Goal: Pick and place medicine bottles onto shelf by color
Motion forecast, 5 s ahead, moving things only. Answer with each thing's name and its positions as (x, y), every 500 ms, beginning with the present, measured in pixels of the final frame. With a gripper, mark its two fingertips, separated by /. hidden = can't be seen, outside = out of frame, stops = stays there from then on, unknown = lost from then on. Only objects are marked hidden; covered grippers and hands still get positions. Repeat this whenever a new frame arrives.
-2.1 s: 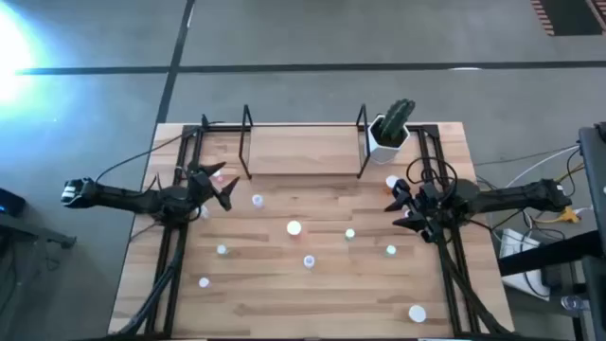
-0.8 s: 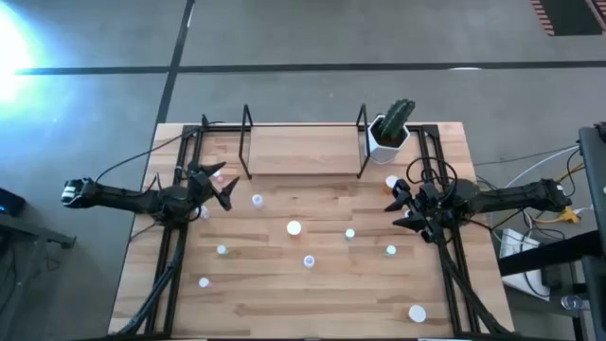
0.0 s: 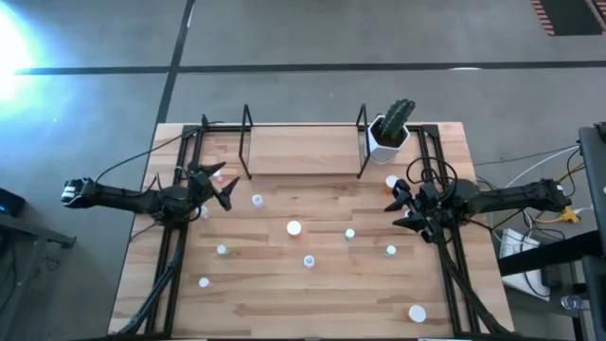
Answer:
white medicine bottle: (258, 202) (258, 202) (258, 202) (258, 202) (258, 202) (258, 202) (258, 202) (258, 202) (258, 201) (265, 199) (292, 194)
robot's left gripper: (227, 165)/(240, 178) (227, 165)/(240, 178) (227, 165)/(240, 178) (243, 180)/(248, 195) (248, 188)/(250, 205) (256, 211)/(255, 218) (255, 213)/(255, 213) (248, 206)/(250, 210) (255, 192)/(261, 204) (261, 197)/(265, 202) (296, 188)/(299, 195)
robot's right gripper: (387, 223)/(380, 213) (387, 223)/(381, 213) (387, 223)/(381, 213) (387, 223)/(381, 213) (384, 217)/(379, 207) (371, 210)/(370, 209) (366, 207)/(366, 207) stops

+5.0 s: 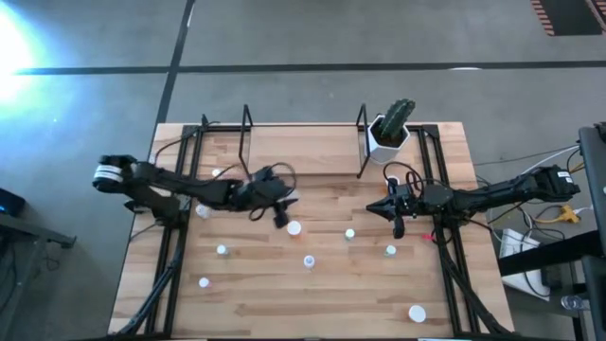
white medicine bottle: (292, 194) (308, 141) hidden hidden hidden hidden hidden hidden hidden (297, 132) (297, 132)
robot's left gripper: (296, 188)/(299, 195) (310, 133)/(316, 136) (299, 120)/(305, 121) (294, 124)/(300, 125) (292, 125)/(299, 127) (291, 126)/(301, 128) (291, 126)/(305, 130) (296, 118)/(310, 126) (323, 184)/(329, 202) (311, 237)/(312, 257) (284, 234)/(290, 251)

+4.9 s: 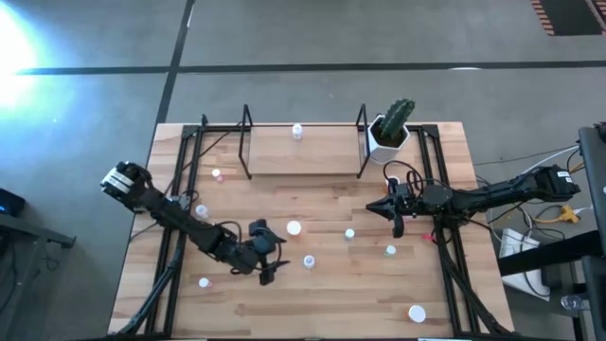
orange medicine bottle: (294, 230) (294, 230) (294, 228) (300, 229) (316, 210) (331, 160) (333, 137) (330, 134) stops
robot's left gripper: (286, 241)/(290, 259) (287, 221)/(296, 235) (292, 218)/(302, 233) (295, 220)/(301, 230) (320, 211)/(326, 222) (329, 148)/(337, 157) (328, 129)/(336, 135) (326, 128)/(334, 134) (324, 129)/(332, 134) stops

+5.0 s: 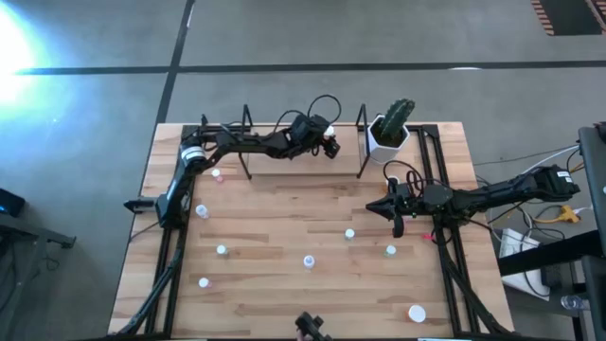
robot's left gripper: (322, 125)/(333, 134) (313, 123)/(324, 134) (310, 176)/(318, 192) (301, 219)/(306, 237) stops
robot's right gripper: (366, 206)/(366, 206) (366, 207)/(366, 207) (366, 209)/(366, 209) (359, 227)/(359, 227) (357, 239)/(356, 231) (343, 247)/(342, 235) (341, 244)/(340, 238) (325, 196)/(326, 190) (336, 150)/(338, 146) (339, 149)/(341, 144) (337, 149)/(341, 140)

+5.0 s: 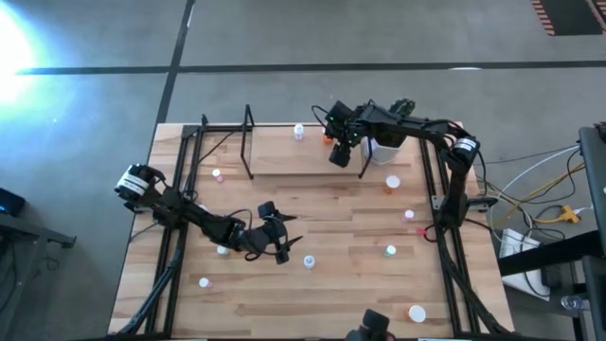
white medicine bottle: (309, 262) (309, 262) (309, 262) (309, 262) (309, 262) (307, 254) (299, 208) (285, 147) (275, 135) (274, 136) hidden
robot's left gripper: (297, 218)/(302, 235) (296, 218)/(302, 235) (298, 219)/(304, 236) (299, 251)/(299, 269) (313, 255)/(314, 273) (313, 257)/(314, 265) (303, 195)/(308, 202) (278, 135)/(284, 138) (271, 132)/(278, 134) (270, 130)/(278, 132) (267, 128)/(280, 131)
robot's right gripper: (337, 149)/(341, 140) (329, 142)/(333, 132) (325, 206)/(324, 195) (347, 251)/(346, 240) stops

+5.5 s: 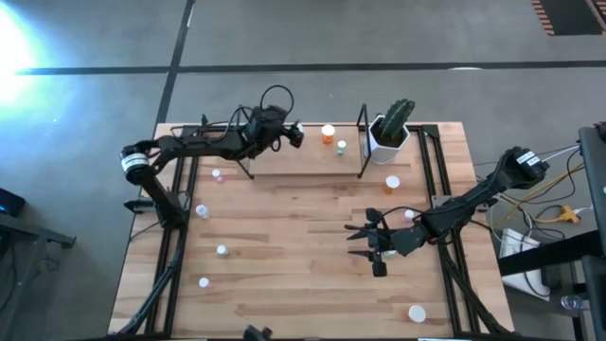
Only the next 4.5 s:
robot's left gripper: (284, 113)/(298, 121) (309, 203)/(307, 223) (252, 250)/(258, 268) (198, 273)/(214, 283) (198, 280)/(209, 286) (202, 284)/(208, 287) (231, 284)/(235, 288) (266, 227)/(269, 232) (270, 163)/(272, 168) (266, 150)/(269, 155)

